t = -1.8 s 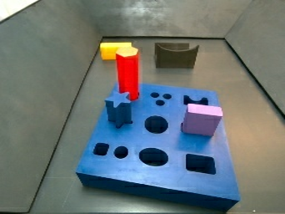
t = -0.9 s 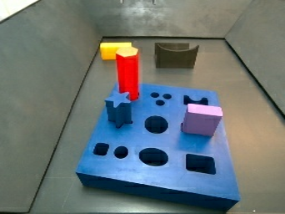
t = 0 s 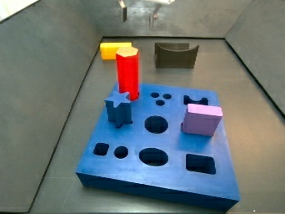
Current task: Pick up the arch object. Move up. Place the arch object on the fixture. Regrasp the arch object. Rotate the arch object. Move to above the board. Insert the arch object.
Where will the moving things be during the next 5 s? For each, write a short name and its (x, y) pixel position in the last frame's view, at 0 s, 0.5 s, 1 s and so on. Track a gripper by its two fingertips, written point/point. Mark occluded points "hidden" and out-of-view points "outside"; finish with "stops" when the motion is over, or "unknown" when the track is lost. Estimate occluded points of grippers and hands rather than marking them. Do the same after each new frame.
yellow arch block: (116, 51) (116, 51) (116, 51) (116, 51) (115, 51) (114, 51) (114, 42) (114, 30) (112, 15) (112, 4) (121, 2)
gripper: (151, 28)/(127, 23) (141, 41)/(123, 34) (134, 56)/(123, 46) (130, 64)/(124, 53) (128, 60)/(125, 55) (128, 60)/(125, 56) (128, 52)/(125, 48) (128, 42)/(125, 37) (127, 24)/(124, 20) (126, 4)/(123, 1) (140, 2)/outside

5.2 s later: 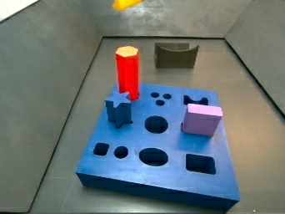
yellow arch block: (127, 2) (146, 4) (165, 4) (177, 1) (179, 3) (180, 15) (178, 35) (176, 41) stops
gripper: (148, 1)/outside (164, 1)/(150, 0) (174, 3)/(161, 4) (184, 2)/(171, 4) (185, 4)/(172, 4) (182, 28)/(170, 28) (181, 49)/(170, 49) (190, 47)/(165, 46) (194, 28)/(167, 27) (199, 12)/(169, 9) (204, 3)/outside

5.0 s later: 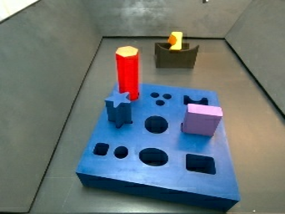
yellow arch block: (175, 42) (175, 42) (175, 42) (175, 42) (175, 42) (175, 42) (175, 42) (175, 42) (175, 42) (173, 41) (169, 37)
gripper: (204, 3)/outside (203, 2)/outside (201, 0)/outside outside outside outside (192, 12)/(163, 11) (188, 31)/(162, 31) (187, 46)/(162, 47) (188, 47)/(162, 48) (175, 38)/(164, 38)

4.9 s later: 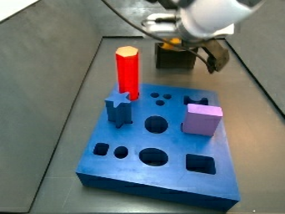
yellow arch block: (171, 40) (159, 23) (146, 7) hidden hidden (116, 0) (117, 2) (115, 4) (113, 5) stops
gripper: (177, 41)/(166, 41) (167, 22)/(155, 22) (156, 1)/(143, 1) outside outside outside outside outside outside outside outside

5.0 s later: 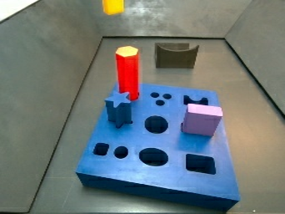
yellow arch block: (113, 5) (114, 5) (114, 5) (114, 12) (115, 27) (117, 44) (117, 47) stops
gripper: outside outside outside (114, 7)/(115, 3) (115, 28)/(116, 23) (117, 44)/(118, 39) (117, 48)/(118, 43) (116, 43)/(119, 32) (115, 28)/(116, 17) (120, 28)/(111, 19) (125, 27)/(107, 19)

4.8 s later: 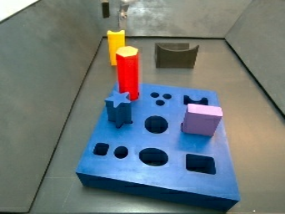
yellow arch block: (117, 48) (117, 48) (117, 48) (117, 48) (116, 48) (115, 47) (117, 38) (118, 23) (118, 11) (118, 4) hidden
gripper: (123, 27)/(108, 19) (127, 26)/(104, 20) (129, 24)/(102, 22) (130, 24)/(101, 23) (130, 38)/(102, 38) (125, 49)/(109, 49) (125, 40)/(112, 40) (126, 24)/(113, 24) (126, 4)/(112, 4) outside outside

